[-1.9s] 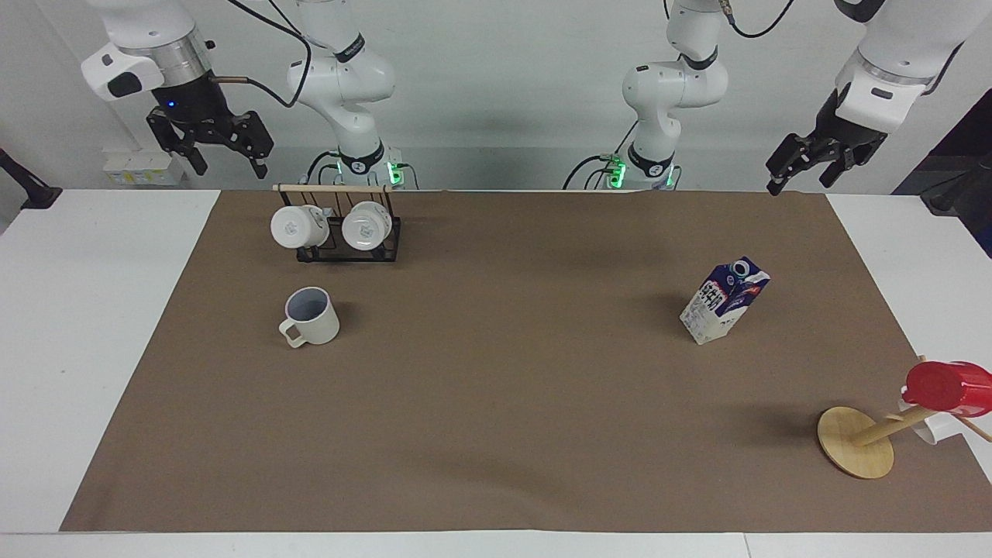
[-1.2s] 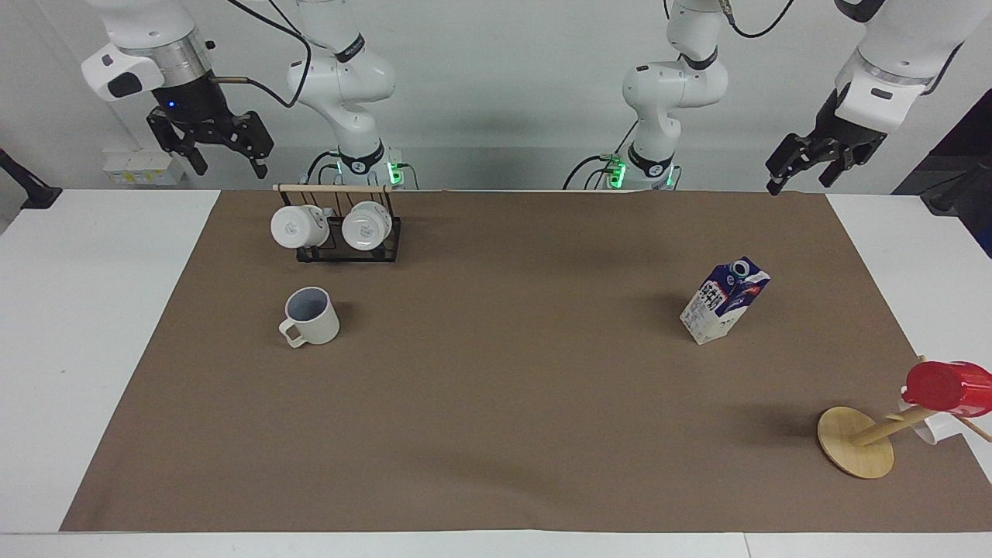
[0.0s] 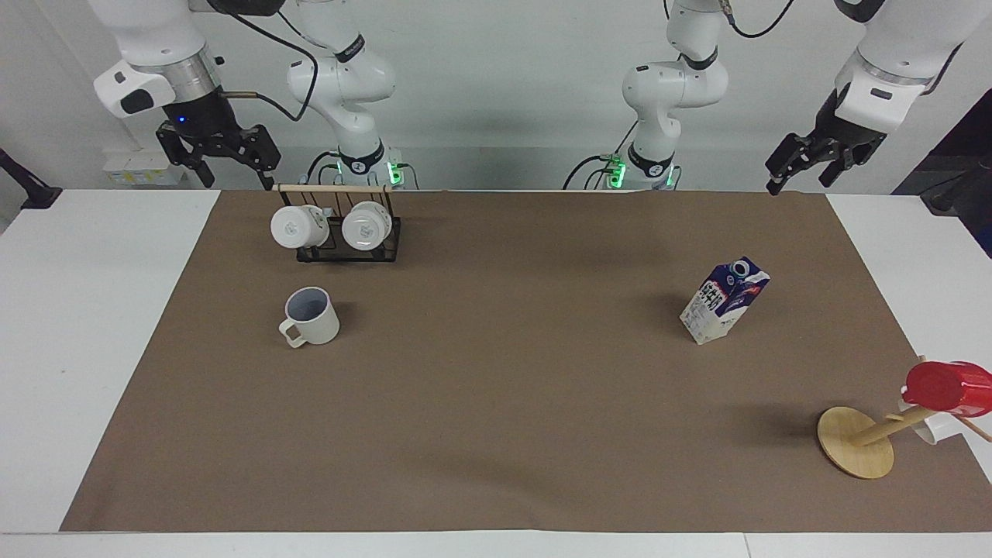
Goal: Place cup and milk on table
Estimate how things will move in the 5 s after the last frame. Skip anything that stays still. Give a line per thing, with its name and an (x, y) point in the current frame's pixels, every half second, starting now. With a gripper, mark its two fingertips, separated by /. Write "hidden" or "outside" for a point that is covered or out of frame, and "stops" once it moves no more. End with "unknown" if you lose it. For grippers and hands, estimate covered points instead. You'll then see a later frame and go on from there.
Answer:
white mug: (310, 316) (310, 316) (310, 316) (310, 316) (310, 316) (310, 316) (311, 319) (315, 332) (314, 341) (323, 327) (371, 312)
robot's left gripper: (775, 191)/(823, 183) (774, 191)/(823, 182) (771, 189)/(822, 184) (771, 188)/(824, 186) (771, 188)/(824, 187) (761, 195)/(813, 194) (749, 218)/(799, 216) (745, 239)/(791, 234) (728, 259)/(771, 251) (725, 268)/(767, 260) (719, 283)/(760, 274)
robot's right gripper: (211, 183)/(267, 186) (229, 215)/(282, 217) (262, 252)/(312, 252) (292, 293)/(339, 292) (304, 311)/(349, 309) (307, 324)/(351, 321) (319, 328)/(342, 327) (334, 331)/(336, 331) (330, 345)/(332, 346) (332, 328)/(334, 329) (403, 315)/(405, 316)

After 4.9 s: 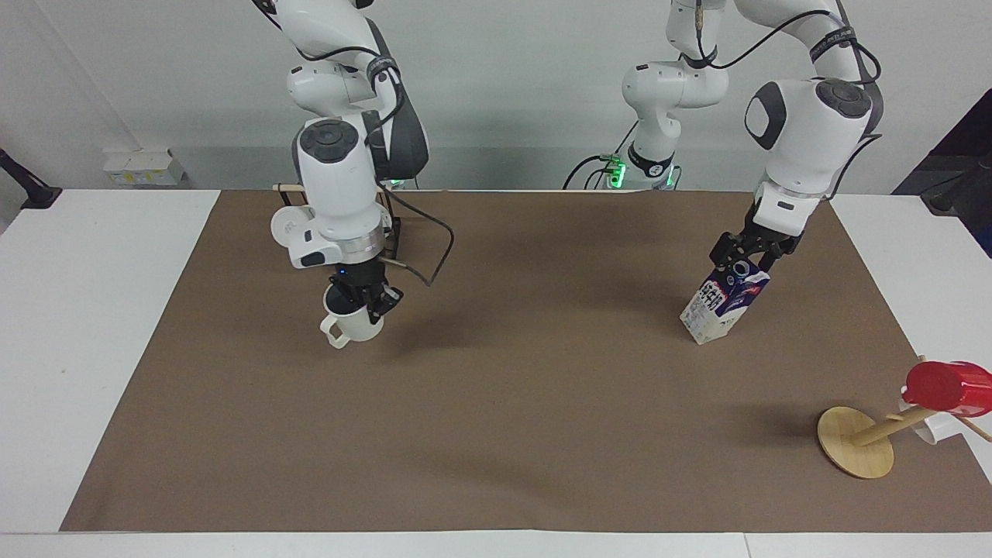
white mug: (352, 315) (424, 304) (469, 305) (486, 310) stops
blue and white milk carton: (724, 301) (724, 301) (724, 301) (724, 301) (724, 301) (730, 302) (732, 293) (705, 285) (630, 271) (580, 278) (563, 289)
robot's left gripper: (720, 281)/(761, 272) (718, 285)/(758, 276) (720, 286)/(756, 278) (724, 287)/(750, 281) (726, 287)/(749, 282) (731, 287)/(749, 283) (741, 277)/(760, 273) (710, 269)/(730, 266) (637, 255)/(657, 254) (570, 256)/(589, 256) (559, 278)/(578, 277)
robot's right gripper: (389, 317)/(391, 318) (445, 312)/(447, 313) (488, 317)/(489, 318) (503, 320)/(504, 321) (505, 326)/(506, 327) (494, 322)/(512, 334) (489, 310)/(525, 332) (473, 290)/(513, 308) (389, 264)/(437, 278) (296, 251)/(348, 258) (238, 246)/(292, 251)

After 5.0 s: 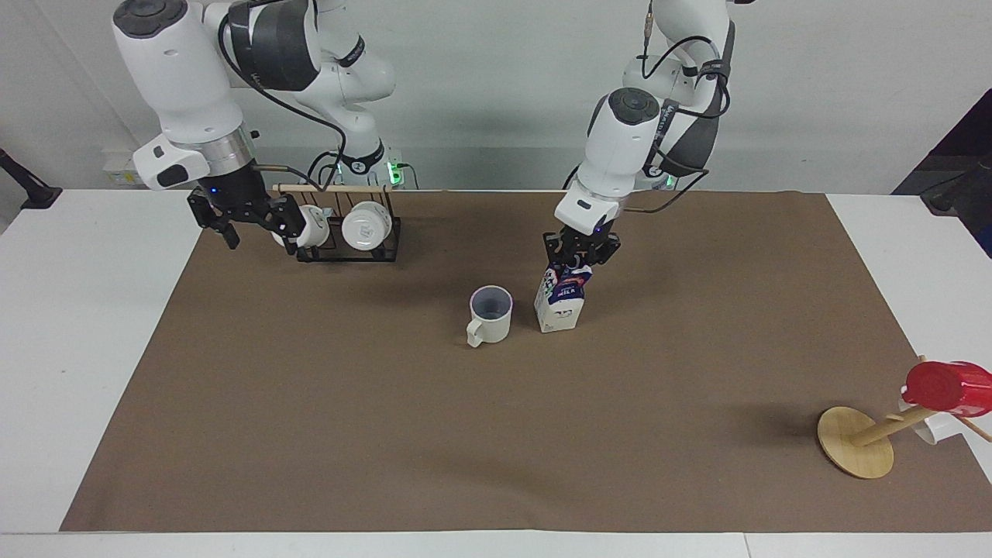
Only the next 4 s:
robot's left gripper: (559, 278)/(578, 277) (553, 276)/(583, 275) (551, 263)/(595, 262) (603, 232)/(651, 232) (691, 217)/(741, 220) (722, 205)/(775, 207) (727, 204)/(780, 205) (751, 203)/(803, 202) (763, 203)/(815, 202)
robot's right gripper: (235, 245)/(289, 251) (217, 231)/(271, 237) (208, 192)/(264, 197) (204, 169)/(261, 173) stops

